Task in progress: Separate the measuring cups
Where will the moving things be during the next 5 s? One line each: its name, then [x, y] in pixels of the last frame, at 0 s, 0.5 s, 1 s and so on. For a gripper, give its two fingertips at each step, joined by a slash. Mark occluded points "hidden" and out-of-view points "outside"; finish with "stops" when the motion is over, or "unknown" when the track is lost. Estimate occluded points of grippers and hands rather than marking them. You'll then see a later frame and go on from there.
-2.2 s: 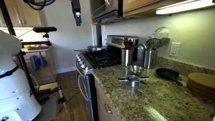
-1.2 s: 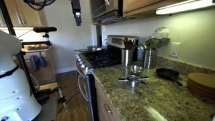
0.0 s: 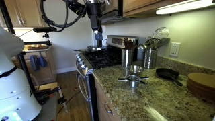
gripper: [99, 39]/[102, 40] [109, 48]/[111, 47] [111, 50]/[113, 49] [116, 57]/[118, 54] [130, 63]/[129, 59] [140, 68]/[138, 63] [148, 75]/[145, 70] [152, 80]/[150, 75] [152, 82]/[150, 78] [150, 82]/[149, 80] [150, 81]/[150, 80]

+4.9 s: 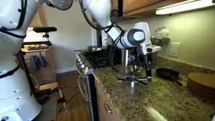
small steel measuring cup: [136, 79] [139, 78] [138, 76] [136, 74] [133, 72] [128, 71] [125, 72] [124, 75] [124, 76] stops
gripper: [150, 81]/[149, 80] [154, 78]/[153, 76] [152, 76]/[152, 75] [148, 73]/[147, 72] [146, 70]/[145, 69] [138, 69]/[137, 68] [134, 71]/[133, 70] [132, 74]/[131, 73] [133, 74]/[131, 72] [139, 76]/[137, 72] [139, 80]/[143, 77]

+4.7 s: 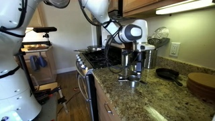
medium steel measuring cup: [136, 80] [136, 80] [135, 80] [134, 80] [135, 81] [137, 81] [139, 82] [141, 82] [144, 88] [143, 92] [143, 95]
gripper: [139, 78]/[140, 74] [138, 82]/[144, 79] [137, 83]/[144, 81] [137, 84]/[141, 83] [138, 84]/[141, 83] [140, 84]/[143, 83] [142, 82]/[145, 81] [145, 84]/[150, 84] [148, 91]/[153, 91] [148, 95]/[153, 95] [145, 98]/[150, 98]

